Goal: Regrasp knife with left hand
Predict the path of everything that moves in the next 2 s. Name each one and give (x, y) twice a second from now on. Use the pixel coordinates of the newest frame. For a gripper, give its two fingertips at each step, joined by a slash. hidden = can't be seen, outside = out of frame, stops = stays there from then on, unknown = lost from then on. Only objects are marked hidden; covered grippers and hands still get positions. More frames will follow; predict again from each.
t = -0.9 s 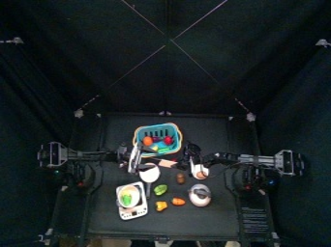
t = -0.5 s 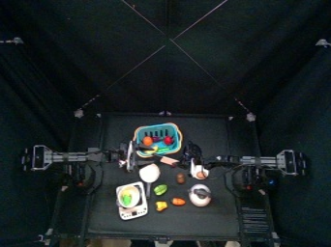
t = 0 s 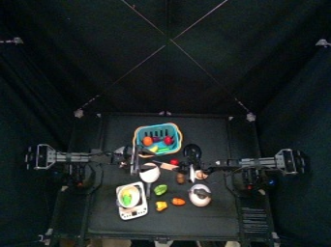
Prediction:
toy knife with pink blade and black handle: (164, 166) (164, 166) (164, 166) (168, 160) (170, 156)
robot's left gripper: (155, 156)/(154, 168) (157, 158)/(156, 167) (156, 158)/(155, 167) (153, 153)/(151, 161) (159, 148)/(158, 156)
robot's right gripper: (174, 169)/(175, 168) (174, 169)/(174, 168) (174, 169)/(174, 168) (177, 165)/(177, 163) (181, 160)/(182, 159)

